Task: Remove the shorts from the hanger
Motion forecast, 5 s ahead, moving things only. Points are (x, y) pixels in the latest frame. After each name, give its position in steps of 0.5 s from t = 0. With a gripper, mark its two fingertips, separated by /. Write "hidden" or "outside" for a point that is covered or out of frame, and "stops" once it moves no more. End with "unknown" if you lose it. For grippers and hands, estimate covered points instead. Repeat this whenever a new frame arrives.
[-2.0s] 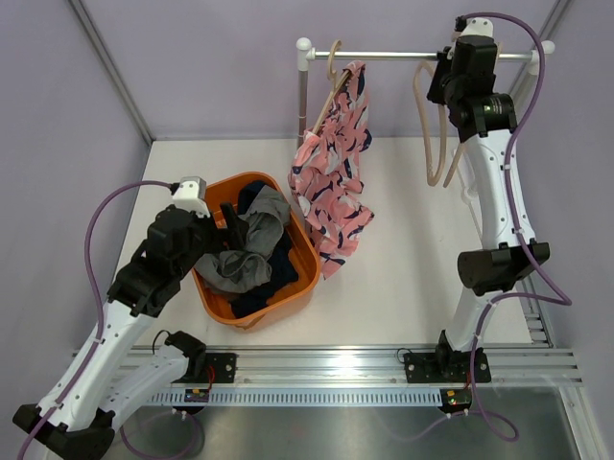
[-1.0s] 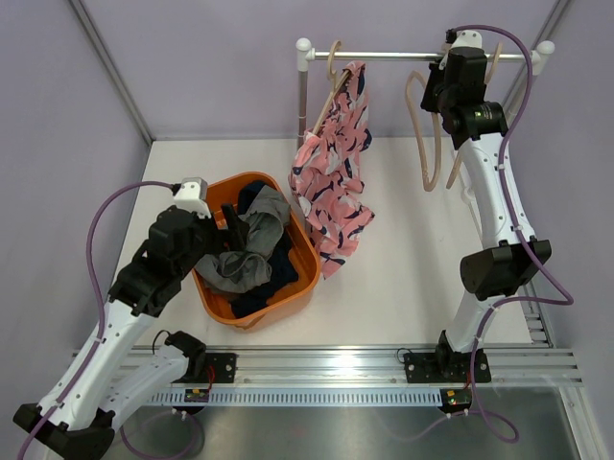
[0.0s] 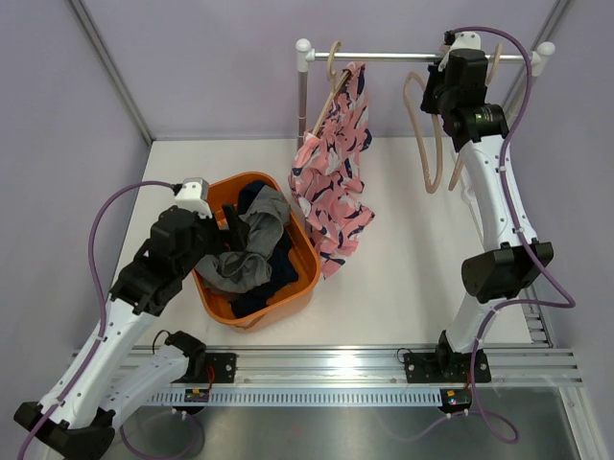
robot's right gripper: (427, 95)/(429, 95) (426, 97)/(428, 97) (426, 98)/(428, 98) (425, 100)/(430, 100) (424, 103)/(436, 105) (441, 98)/(462, 102) (358, 92)/(380, 94) (325, 92)/(350, 95) (318, 92)/(344, 96) (324, 87)/(341, 90) (331, 87)/(339, 88)

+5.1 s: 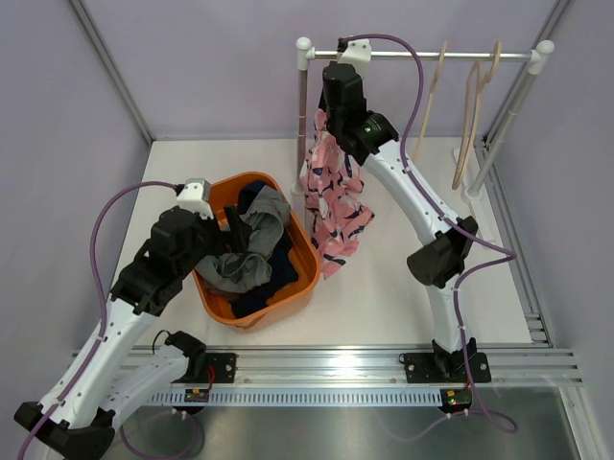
pink patterned shorts: (337, 177) (340, 177) (349, 184) (370, 205) (392, 243) (402, 259) (402, 261) (401, 262) (400, 263) (403, 266) (403, 267)
beige hanger: hidden hidden hidden (386, 137) (406, 178) (413, 200) (413, 202) (411, 205) (406, 209) stops
robot's left gripper: (216, 227)/(250, 227) (216, 227)/(250, 227) (216, 227)/(250, 227) (237, 206)/(270, 209) (328, 179)/(364, 188) (358, 175)/(393, 182) (359, 171)/(393, 176) (369, 167)/(372, 167) (359, 159)/(359, 159) (360, 165)/(360, 165) (359, 166)/(359, 166)
robot's right gripper: (333, 87)/(338, 88) (339, 88)/(341, 88) (357, 77)/(359, 78) (385, 116)/(387, 116) (405, 169)/(407, 169) (405, 179)/(407, 179) (406, 180)/(408, 180) (403, 184)/(405, 184) (403, 190)/(405, 190) (405, 194)/(407, 194) (408, 196)/(410, 195)

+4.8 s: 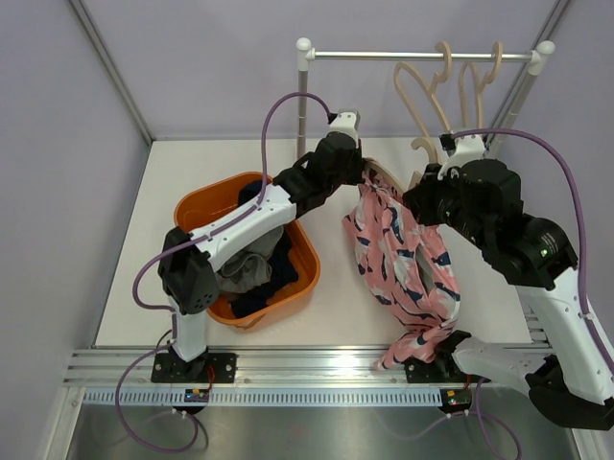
pink patterned shorts: (404, 267) (401, 267) (393, 269) (385, 275) (373, 279) (267, 198) (219, 199) (223, 232) (229, 233) stops
beige hanger: (406, 216) (404, 210) (390, 191) (376, 161) (380, 147) (396, 151) (402, 163) (406, 172) (406, 178) (403, 179) (398, 176)
orange laundry basket: (248, 251) (248, 251) (248, 251) (248, 251) (248, 251) (248, 251) (248, 251) (248, 251) (253, 249) (260, 248) (262, 248)
robot's left gripper: (360, 165)/(360, 165) (357, 163)/(357, 163) (361, 198)/(361, 198) (378, 275)/(378, 275) (344, 226)/(344, 226) (169, 23)/(169, 23) (214, 63)/(214, 63) (249, 177)/(249, 177) (246, 235)/(246, 235) (251, 230)/(252, 229) (222, 224)/(241, 209)
robot's right gripper: (407, 195)/(408, 195) (410, 196)/(412, 195) (397, 176)/(399, 176) (375, 136)/(377, 136) (381, 120)/(383, 119) (404, 122)/(406, 122) (405, 135)/(407, 135) (408, 146)/(410, 146) (410, 151)/(412, 151) (407, 152)/(409, 152) (400, 150)/(402, 150)

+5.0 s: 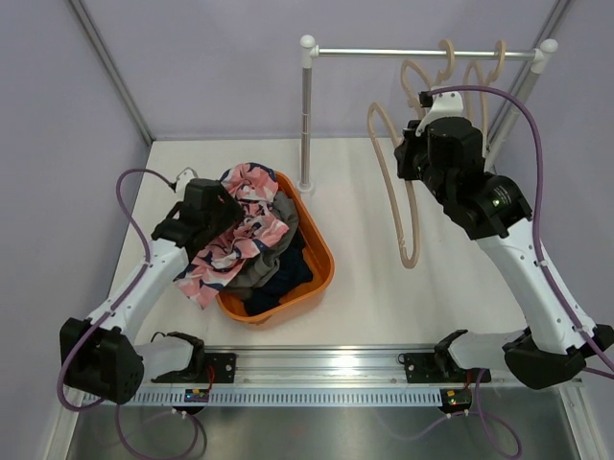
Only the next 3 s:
beige hanger: (398, 178) (398, 146) (386, 116) (376, 117) (380, 118) (378, 118) (374, 118)
robot's left gripper: (222, 224)/(241, 209) (218, 184)/(244, 176) (213, 187)/(241, 184) (212, 187)/(241, 185) (213, 190)/(242, 188) (214, 193)/(243, 192) (219, 200)/(247, 202)
robot's right gripper: (400, 150)/(402, 150) (397, 117)/(399, 116) (382, 87)/(384, 87) (374, 92)/(376, 92) (370, 94)/(382, 94) (385, 99)/(405, 98) (410, 162)/(446, 161)

